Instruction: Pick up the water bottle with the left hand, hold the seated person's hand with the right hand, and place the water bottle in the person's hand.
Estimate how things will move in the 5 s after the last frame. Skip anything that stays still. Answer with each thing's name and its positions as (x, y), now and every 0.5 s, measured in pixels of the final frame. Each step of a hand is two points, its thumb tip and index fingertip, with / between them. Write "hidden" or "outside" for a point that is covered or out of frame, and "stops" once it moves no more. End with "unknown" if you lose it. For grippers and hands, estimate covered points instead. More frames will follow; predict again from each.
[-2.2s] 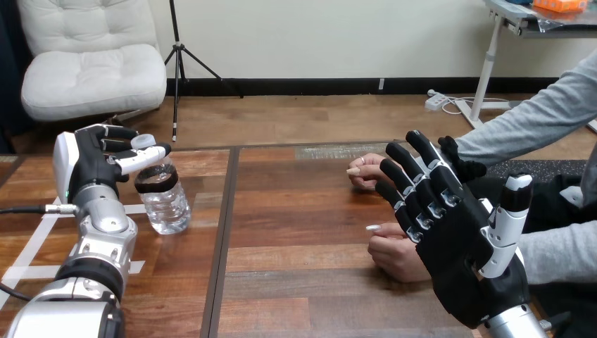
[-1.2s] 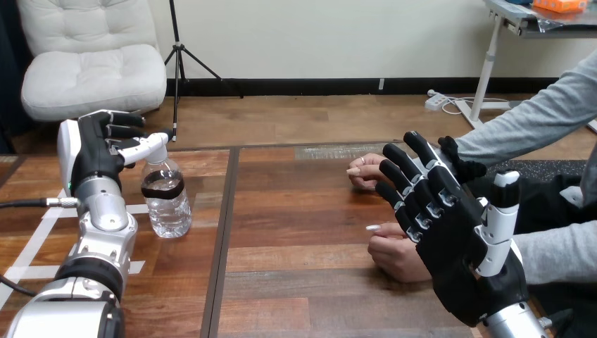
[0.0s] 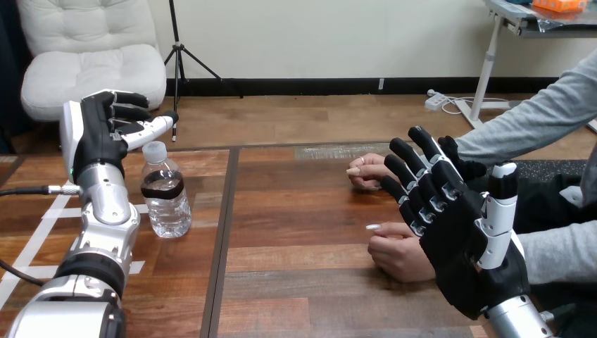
left robot hand: (176, 116)/(147, 102) (187, 129)/(147, 100) (195, 126)/(133, 95) (195, 118)/(119, 90) (197, 120)/(120, 92) (199, 125)/(122, 99) (198, 127)/(119, 104) (197, 130)/(117, 108) (194, 136)/(113, 115) (191, 143)/(108, 121) (197, 147)/(112, 124)

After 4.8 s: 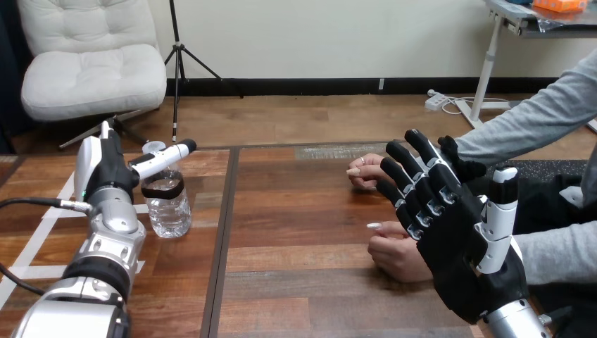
left robot hand: (194, 145)/(109, 122) (201, 150)/(117, 127) (206, 156)/(121, 129) (207, 159)/(124, 129) (203, 161)/(120, 127) (196, 161)/(113, 125) (188, 162)/(104, 127) (180, 163)/(117, 138) (182, 166)/(139, 150) (191, 168)/(150, 156) (193, 168)/(153, 155)

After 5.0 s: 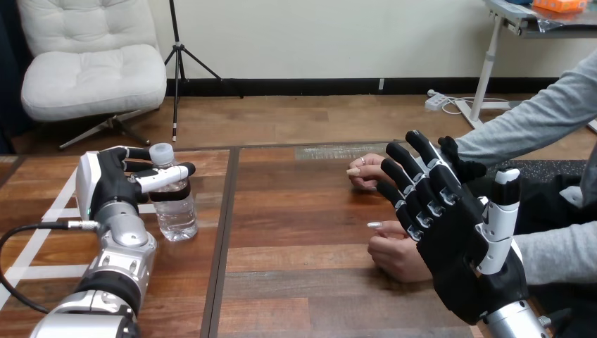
clear water bottle with black band: (172, 196) (173, 197) (173, 198) (174, 198) (178, 198) (183, 198) (187, 198) (191, 196) (194, 194) (195, 191) (197, 187)
left robot hand: (193, 168)/(153, 155) (194, 168)/(153, 155) (194, 168)/(153, 155) (195, 168)/(154, 154) (199, 168)/(159, 153) (204, 169)/(163, 152) (208, 169)/(168, 152) (212, 168)/(173, 149) (215, 167)/(176, 147) (217, 165)/(178, 144) (219, 164)/(180, 141)

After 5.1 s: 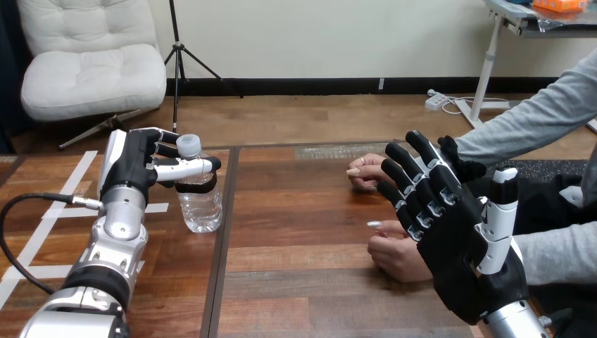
clear water bottle with black band: (197, 187) (194, 186) (190, 184) (192, 181) (193, 178) (194, 177) (194, 176) (196, 173) stops
left robot hand: (219, 163)/(181, 140) (216, 162)/(179, 139) (214, 161)/(176, 136) (214, 158)/(178, 133) (215, 156)/(179, 130) (216, 156)/(180, 130) (216, 155)/(180, 129) (217, 152)/(181, 125) stops
right robot hand: (506, 171)/(410, 134) (501, 174)/(409, 137) (471, 176)/(397, 142) (446, 182)/(390, 140) (422, 188)/(383, 139) (399, 204)/(385, 146) (388, 215)/(387, 150) (392, 217)/(393, 151) (395, 224)/(400, 159) (399, 231)/(407, 166) (403, 235)/(410, 170)

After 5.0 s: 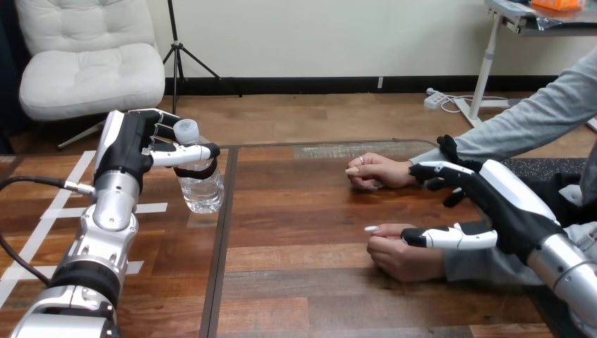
clear water bottle with black band: (198, 169) (198, 169) (200, 166) (201, 163) (202, 159) (204, 159) (205, 160) (206, 162) (209, 160) (211, 156) (211, 152)
left robot hand: (218, 149)/(182, 122) (219, 149)/(183, 122) (221, 147)/(185, 120) (223, 144)/(187, 116) (225, 138)/(188, 110) (226, 138)/(189, 110) (227, 139)/(190, 111) (228, 141)/(192, 112) (230, 140)/(194, 110) (232, 136)/(197, 105) (233, 132)/(197, 101)
right robot hand: (403, 235)/(410, 170) (408, 247)/(416, 184) (413, 257)/(420, 191) (416, 266)/(424, 200) (419, 275)/(423, 203) (425, 279)/(427, 204) (431, 283)/(428, 207) (435, 286)/(429, 212) (437, 288)/(430, 215) (437, 289)/(429, 219) (438, 289)/(430, 224)
human hand on the right: (367, 229)/(375, 241) (367, 229)/(375, 241) (367, 229)/(375, 241) (365, 231)/(374, 243) (362, 232)/(372, 245) (358, 236)/(370, 248) (356, 239)/(370, 250) (356, 242)/(370, 252) stops

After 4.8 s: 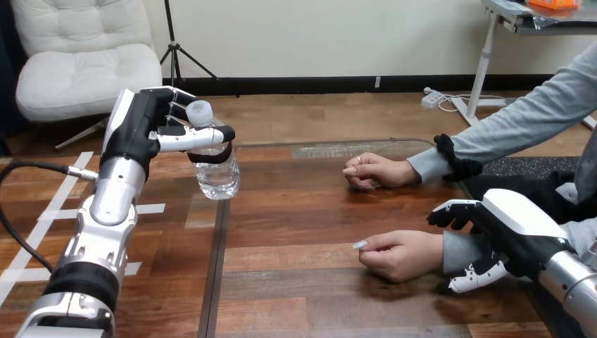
right robot hand: (437, 289)/(429, 221) (438, 289)/(432, 227) (442, 290)/(436, 232) (443, 289)/(439, 234) (442, 287)/(440, 234) (441, 284)/(440, 235) (439, 279)/(441, 232) (438, 273)/(442, 228) (437, 267)/(444, 224) (436, 259)/(446, 215) (435, 252)/(447, 206)
human hand on the right: (355, 246)/(369, 254) (357, 244)/(370, 253) (358, 243)/(371, 252) (358, 243)/(371, 252) (357, 245)/(371, 254) (357, 248)/(371, 257) (363, 242)/(373, 252) (369, 233)/(376, 244) (376, 220)/(380, 234) (376, 202)/(381, 216) (377, 189)/(382, 203)

